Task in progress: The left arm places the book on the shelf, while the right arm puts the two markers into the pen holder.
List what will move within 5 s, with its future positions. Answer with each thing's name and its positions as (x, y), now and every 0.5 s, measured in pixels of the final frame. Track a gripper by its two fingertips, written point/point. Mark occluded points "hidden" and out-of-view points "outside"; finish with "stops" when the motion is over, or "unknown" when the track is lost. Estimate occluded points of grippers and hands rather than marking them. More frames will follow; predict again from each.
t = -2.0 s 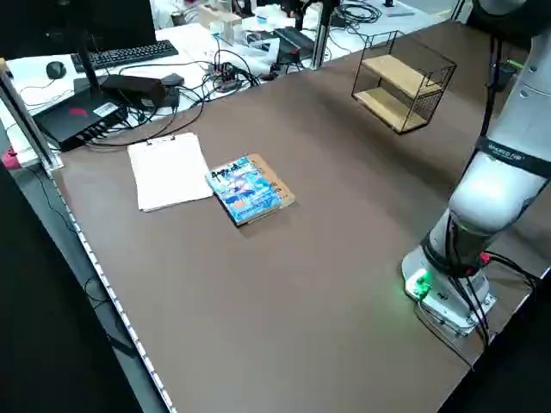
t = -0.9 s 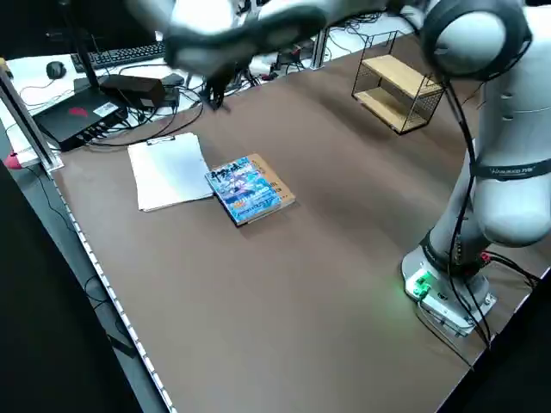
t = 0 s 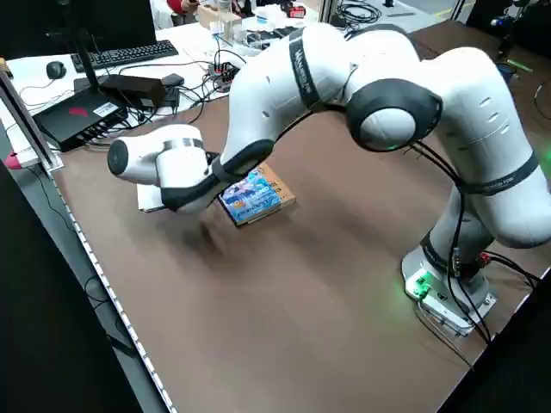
blue book: (244, 190) (244, 190) (244, 190) (245, 188) (249, 176) (257, 140) hidden hidden hidden hidden hidden
blue marker: (504, 69) (504, 69) (506, 63) (510, 50) (509, 36) (499, 24) (505, 14) (511, 7) (511, 8) (511, 9) hidden
left gripper: (223, 189)/(229, 166) (224, 195)/(228, 176) (224, 197)/(228, 182) (224, 193)/(227, 184) (228, 177)/(230, 172) (250, 127)/(252, 122) (311, 93)/(313, 88) (362, 67)/(363, 62) (371, 71)/(372, 65) (379, 74)/(381, 69) (377, 81)/(381, 65)
right gripper: (497, 59)/(505, 56) (497, 64)/(504, 62) (498, 62)/(503, 60) (500, 48)/(504, 46) (498, 34)/(502, 31) (491, 21)/(495, 18) (506, 12)/(510, 9) (518, 5)/(521, 3) (518, 6)/(521, 4) (518, 7)/(522, 4) (517, 13)/(527, 7)

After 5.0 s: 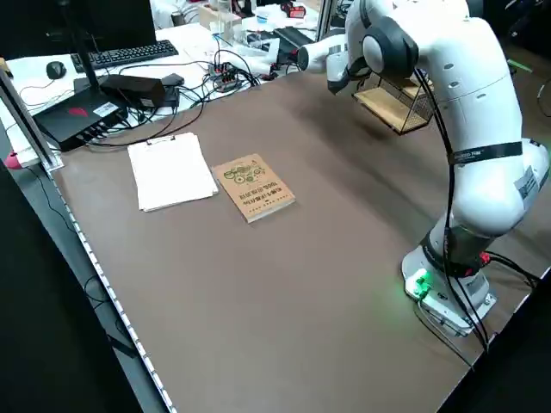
green marker: (519, 65) (519, 65) (519, 65) (519, 65) hidden hidden hidden (506, 19) (505, 30) (504, 40) hidden
left gripper: (377, 81)/(381, 65) (364, 86)/(372, 68) (351, 92)/(363, 71) (336, 96)/(351, 75) (313, 93)/(333, 79) outside outside outside outside outside outside
right gripper: (517, 13)/(527, 7) (515, 31)/(524, 25) (513, 49)/(521, 43) (511, 63)/(518, 58) outside outside outside (509, 23)/(513, 21) (504, 28)/(509, 25) (500, 33)/(506, 31) (499, 41)/(509, 39)

